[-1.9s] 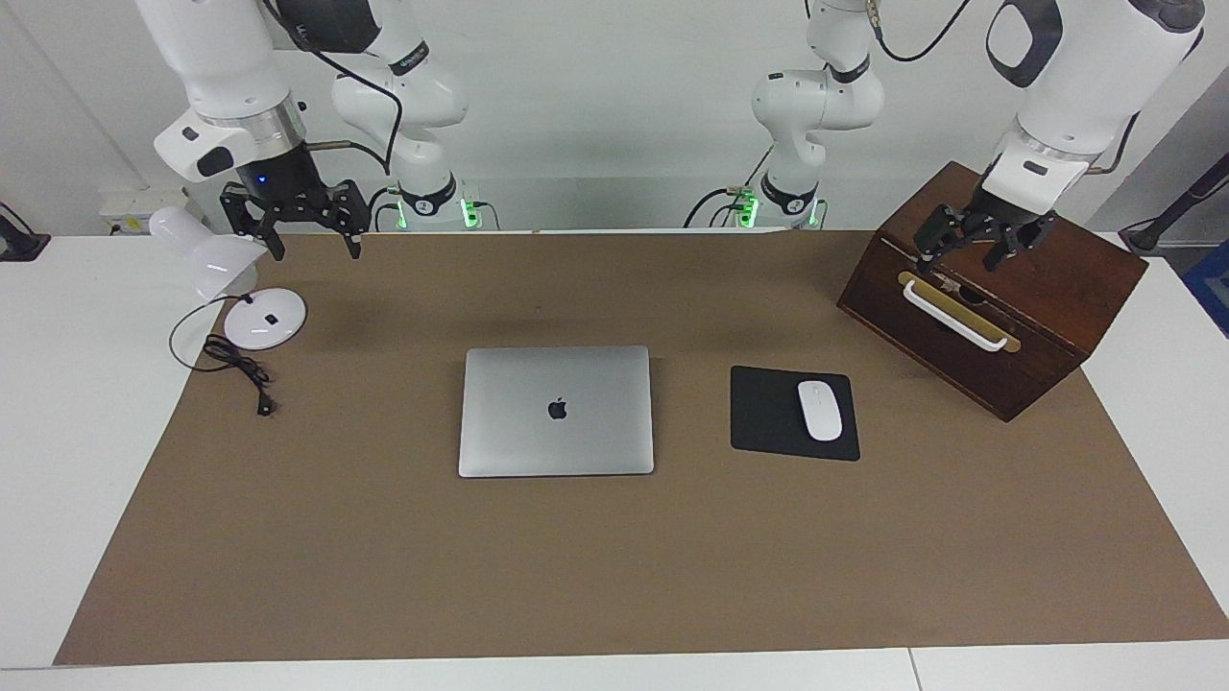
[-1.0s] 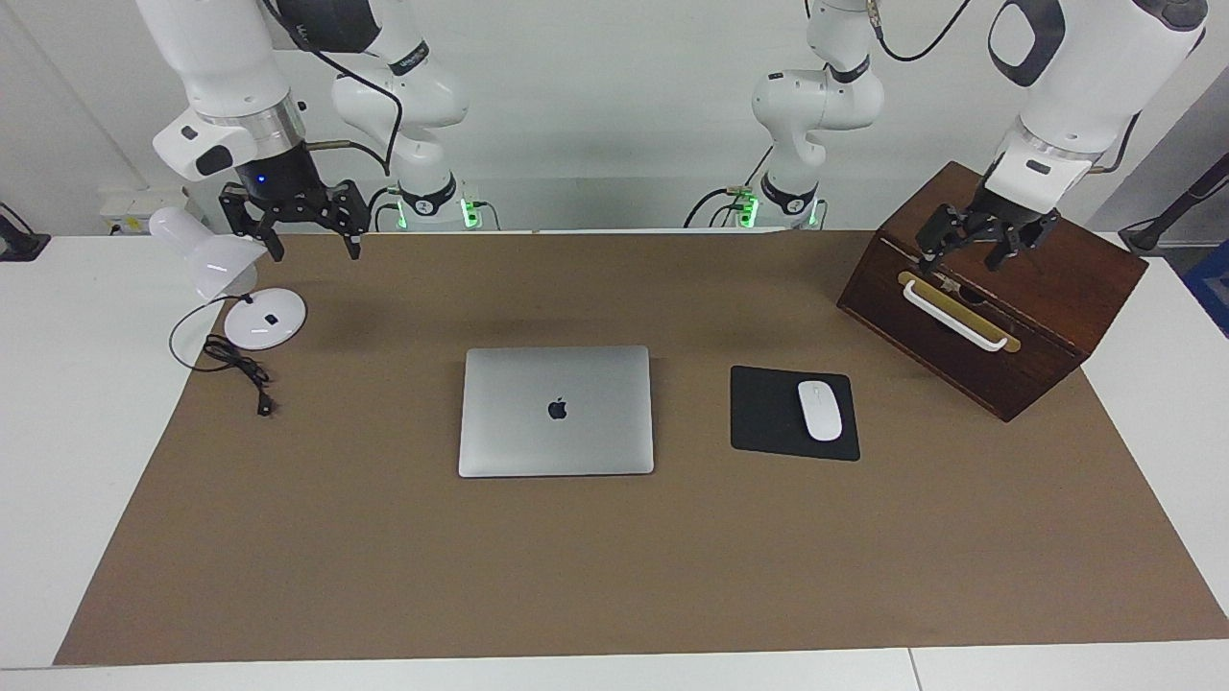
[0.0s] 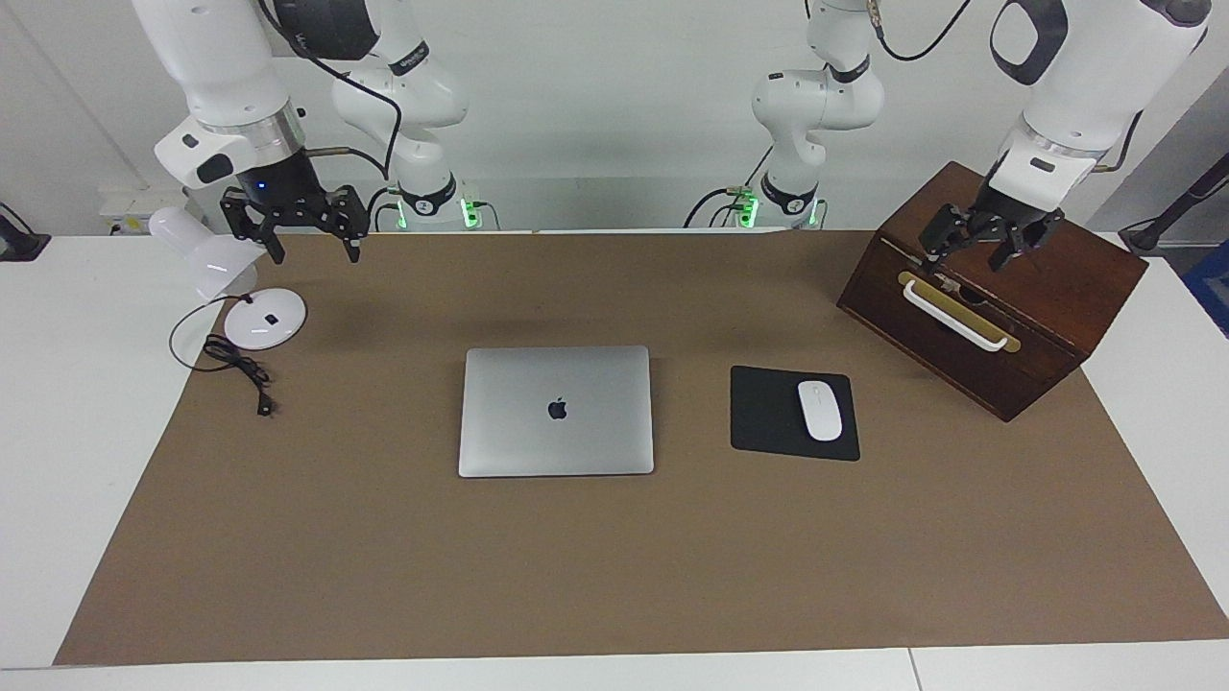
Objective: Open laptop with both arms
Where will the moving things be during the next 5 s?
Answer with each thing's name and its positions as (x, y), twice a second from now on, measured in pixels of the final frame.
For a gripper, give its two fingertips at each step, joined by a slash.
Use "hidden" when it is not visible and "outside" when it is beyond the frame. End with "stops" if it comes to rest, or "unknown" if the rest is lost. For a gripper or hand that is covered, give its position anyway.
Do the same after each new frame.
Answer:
robot's left gripper: (933, 269)/(993, 265) (944, 273)/(977, 271) (958, 275)/(959, 275) (929, 295)/(930, 295) (872, 318)/(873, 318) (820, 314)/(820, 314) (762, 314)/(763, 315) (729, 325)/(730, 326) (696, 341)/(696, 341) (676, 340)/(676, 340) (656, 346)/(656, 346)
robot's right gripper: (282, 258)/(352, 257) (281, 258)/(350, 258) (280, 258)/(350, 257) (264, 276)/(335, 275) (264, 313)/(329, 304) (269, 343)/(326, 321) (334, 362)/(380, 335) (413, 357)/(451, 334) (477, 339)/(498, 322) (501, 328)/(514, 318) (518, 330)/(532, 323)

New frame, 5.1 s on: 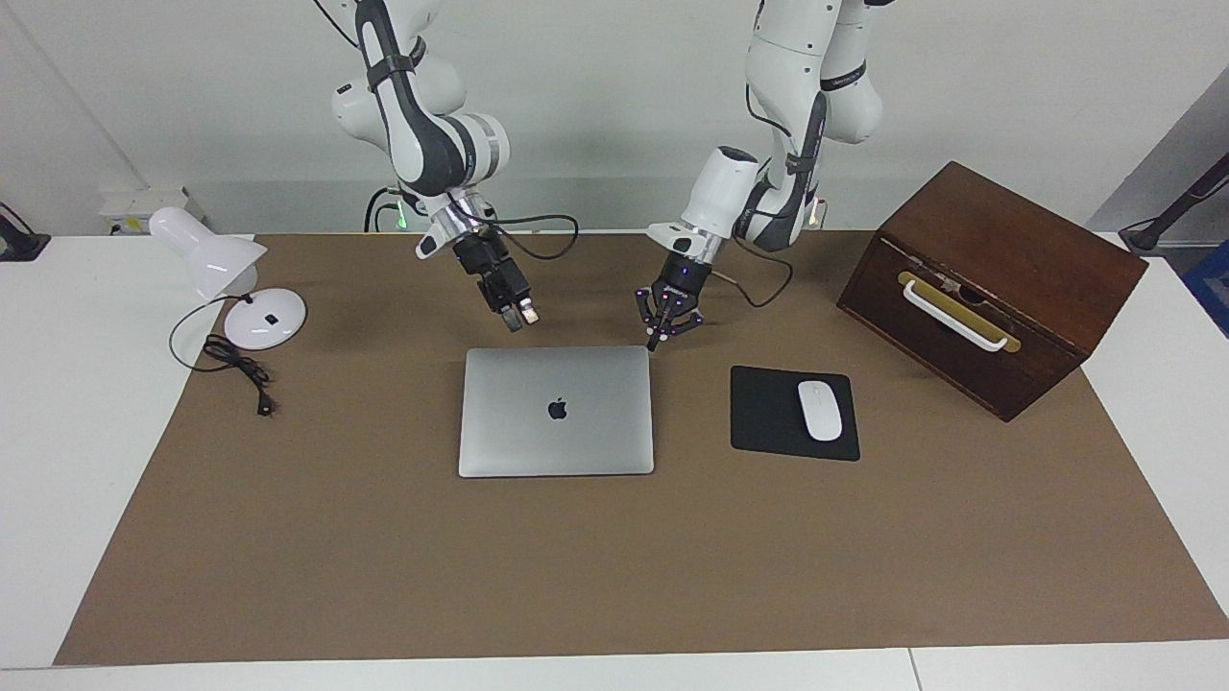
robot's left gripper: (650, 350)/(651, 351) (644, 360)/(644, 360) (641, 364)/(641, 365) (636, 371)/(637, 372) stops
robot's right gripper: (519, 330)/(534, 323) (517, 317)/(532, 306) (512, 310)/(524, 297) (518, 327)/(531, 315) (522, 333)/(535, 320) (526, 344)/(540, 333) (530, 356)/(545, 346) (532, 360)/(548, 350) (540, 365)/(555, 352) (553, 378)/(568, 361) (559, 394)/(573, 373)

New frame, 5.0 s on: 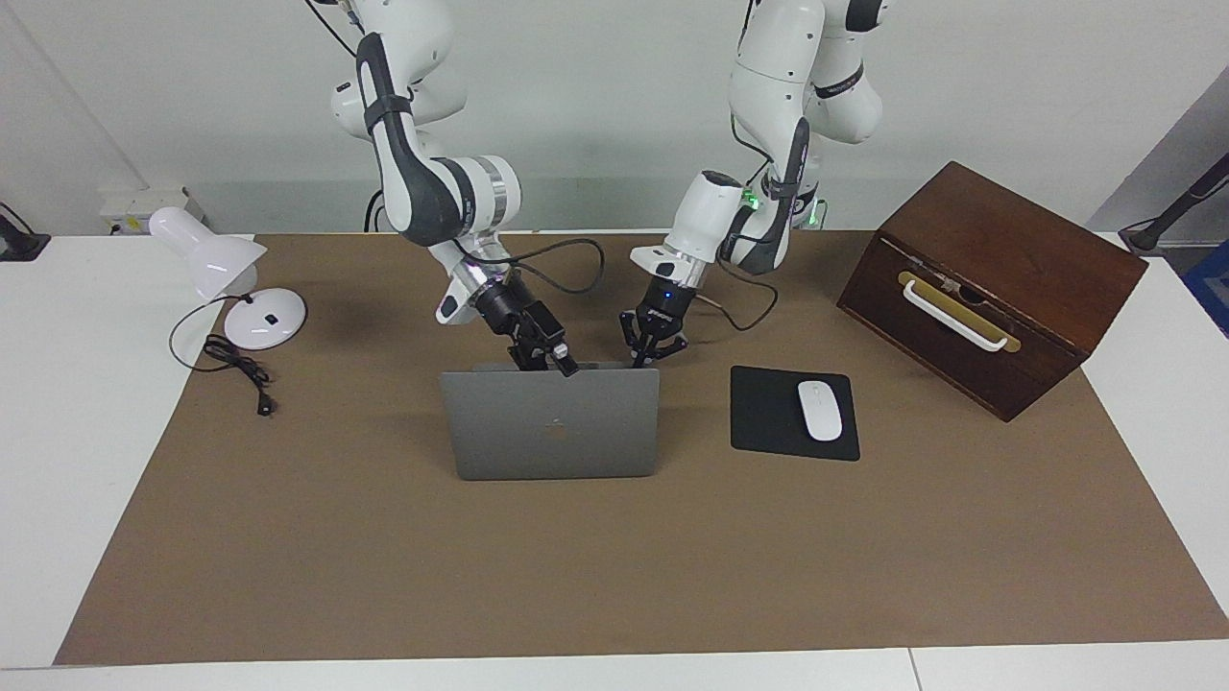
robot's left gripper: (634, 374)/(635, 374) (634, 374)/(635, 374) (634, 374)/(635, 374) (634, 374)/(635, 374) (635, 378)/(636, 378) (641, 363)/(641, 363) (663, 344)/(663, 344) (678, 325)/(711, 332) (717, 292)/(775, 301) (805, 270)/(866, 270) (906, 255)/(964, 247)
robot's right gripper: (559, 394)/(573, 373) (552, 410)/(564, 384) (544, 428)/(554, 403) (541, 443)/(550, 421) (533, 445)/(541, 424) (525, 444)/(541, 423) (448, 444)/(471, 427) (326, 380)/(346, 362) (231, 321)/(267, 307) (189, 314)/(256, 305) (248, 321)/(322, 320)

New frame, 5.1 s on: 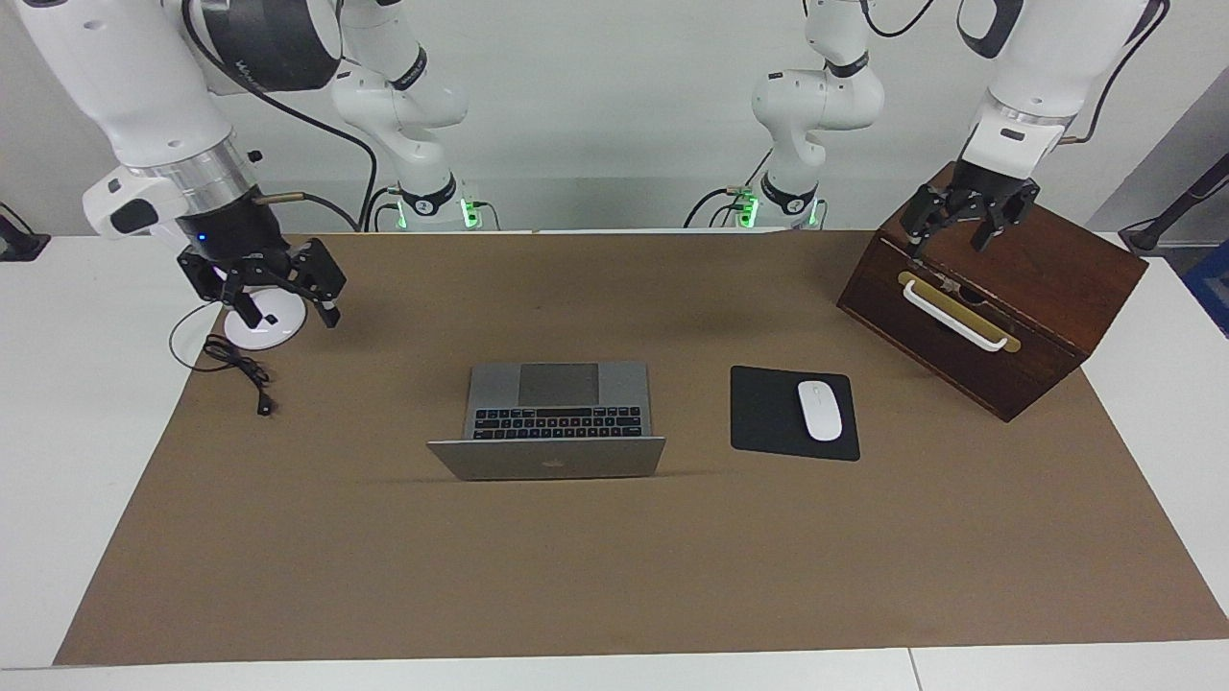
robot's left gripper: (917, 253)/(976, 246) (955, 245)/(1017, 242) (937, 245)/(997, 244) (944, 259)/(1005, 258) (959, 267)/(1021, 264) stops
robot's right gripper: (259, 322)/(331, 321) (289, 302)/(355, 307) (285, 289)/(352, 296) (268, 285)/(335, 293) stops

